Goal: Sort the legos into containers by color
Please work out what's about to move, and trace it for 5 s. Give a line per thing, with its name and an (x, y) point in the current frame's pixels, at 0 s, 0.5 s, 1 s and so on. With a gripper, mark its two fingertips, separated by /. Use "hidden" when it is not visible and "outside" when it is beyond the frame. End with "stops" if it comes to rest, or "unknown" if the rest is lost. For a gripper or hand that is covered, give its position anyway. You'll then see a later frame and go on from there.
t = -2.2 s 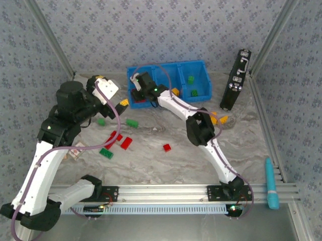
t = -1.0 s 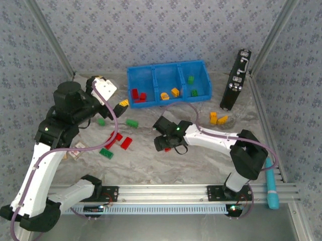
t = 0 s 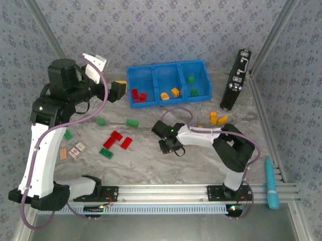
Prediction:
small green lego brick: (101, 122) (101, 122) hidden (101, 122) (101, 122) hidden (101, 122) (102, 121) (109, 114) (134, 88) (175, 81)
robot's left gripper: (105, 72)/(124, 83) (102, 98)/(120, 101) (108, 128)/(124, 123) (104, 134)/(119, 126) (90, 128)/(106, 119) (94, 126)/(108, 119) (98, 123)/(107, 119) (100, 123)/(105, 120) (107, 114)/(111, 112) (135, 81)/(138, 79) (185, 67)/(189, 66)
robot's right gripper: (166, 149)/(172, 147) (159, 122)/(163, 120) (144, 92)/(148, 90) (137, 94)/(144, 90) (137, 97)/(146, 92) (154, 92)/(166, 86) (167, 99)/(179, 94) (171, 97)/(183, 93) (169, 106)/(181, 100) (175, 102)/(187, 95) (214, 116)/(230, 114)

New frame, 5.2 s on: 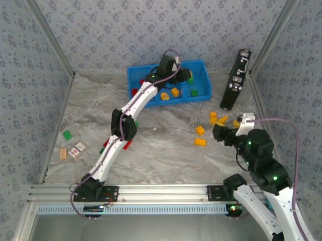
small green lego brick: (191, 78) (191, 82) (190, 95) stops
green lego brick: (67, 135) (67, 135) (67, 135) hidden hidden (67, 135) (67, 135) (67, 135) (72, 133) (79, 130) (78, 131)
robot's left gripper: (187, 76)/(190, 75) (186, 76)/(192, 72) (129, 69)/(139, 65) (76, 134)/(87, 125) (71, 142)/(80, 133) (64, 133)/(72, 125) (63, 133)/(70, 128) (63, 133)/(68, 130) (68, 130)/(71, 128) (84, 126)/(87, 124) (76, 125)/(85, 121)
robot's right gripper: (216, 122)/(233, 121) (211, 122)/(227, 122) (203, 117)/(218, 116) (192, 110)/(206, 108) (191, 111)/(205, 109) (188, 113)/(202, 112) (184, 109)/(199, 107) (185, 109)/(199, 107) (187, 110)/(201, 108) stops

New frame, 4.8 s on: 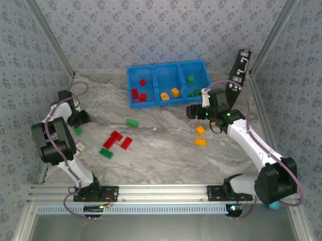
green lego brick: (78, 131) (78, 131) (78, 131) (80, 131) (102, 118) (125, 106) (136, 100) (140, 98) (143, 96) (145, 94) (145, 93)
robot's left gripper: (83, 125)/(88, 122) (71, 129)/(82, 125) (73, 132)/(83, 129) (79, 130)/(83, 128) (114, 78)/(117, 77) (137, 96)/(139, 98) (134, 93)/(135, 96) (143, 86)/(144, 86) (147, 93)/(147, 93) stops
robot's right gripper: (189, 110)/(203, 108) (189, 110)/(203, 109) (189, 110)/(203, 109) (188, 111)/(202, 109) (176, 103)/(188, 98) (170, 90)/(179, 82) (155, 107)/(162, 91) (156, 117)/(163, 95) (148, 103)/(157, 80) (141, 103)/(147, 80) (142, 99)/(145, 85)

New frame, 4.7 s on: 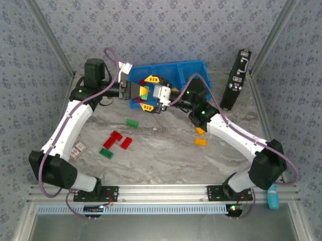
green lego brick: (145, 93) (144, 93) (148, 88) (162, 73) hidden hidden (186, 83) (186, 83) (186, 83) (186, 83) hidden
robot's left gripper: (147, 92)/(147, 92) (147, 91)/(147, 91) (146, 90)/(148, 90) (103, 89)/(116, 86) (90, 126)/(108, 120) (98, 150)/(114, 140) (100, 165)/(113, 153) (101, 159)/(111, 148) (104, 159)/(110, 152) (108, 154)/(112, 150) (128, 121)/(132, 120)
robot's right gripper: (141, 102)/(146, 82) (143, 98)/(145, 86) (143, 94)/(146, 83) (170, 72)/(176, 65) (191, 74)/(198, 70) (190, 86)/(200, 79) (188, 81)/(201, 73) (189, 77)/(203, 68) (189, 77)/(203, 69) stops

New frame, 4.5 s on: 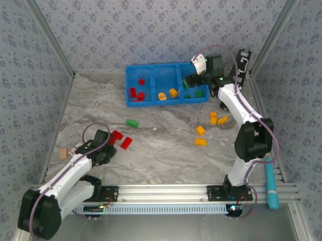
dark green lego brick: hidden hidden hidden (161, 94) (163, 93) (163, 93) (162, 93) (167, 88) (191, 73) (194, 82) (192, 93)
robot's left gripper: (108, 155)/(111, 151) (126, 123)/(130, 121) (156, 102)/(159, 106) (161, 97)/(163, 101) (162, 96)/(164, 100) (163, 95)/(164, 99) (163, 97)/(164, 102) (150, 84)/(161, 99) (109, 120)/(128, 125) (106, 129)/(123, 135) (103, 132)/(119, 137)
robot's right gripper: (189, 77)/(204, 68) (190, 77)/(205, 70) (172, 80)/(177, 71) (163, 91)/(165, 75) (161, 100)/(158, 82) (163, 104)/(159, 90) (163, 99)/(160, 93) (161, 91)/(160, 87) (191, 70)/(195, 70) (193, 77)/(197, 77) (190, 78)/(198, 78)

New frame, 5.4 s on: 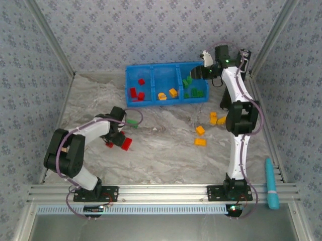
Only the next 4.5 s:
long red lego brick: (112, 141) hidden hidden hidden (140, 94) stops
long green lego brick: (132, 123) (132, 123) (132, 123) (132, 123) (132, 123) (132, 123) (131, 123) (144, 118) (174, 83) (187, 73)
robot's left gripper: (107, 137)/(118, 142) (112, 139)/(117, 142) (121, 94)/(126, 96) (134, 91)/(139, 92) (135, 82)/(145, 84) (106, 74)/(120, 76) (103, 124)/(115, 120) (107, 132)/(118, 126) (113, 136)/(123, 130) (113, 136)/(121, 132)
robot's right gripper: (192, 75)/(200, 75) (195, 77)/(203, 77) (160, 113)/(165, 105) (139, 129)/(142, 117) (131, 129)/(134, 117) (132, 127)/(135, 116) (135, 124)/(136, 120) (147, 120)/(148, 117) (177, 85)/(179, 82) (190, 76)/(192, 74)

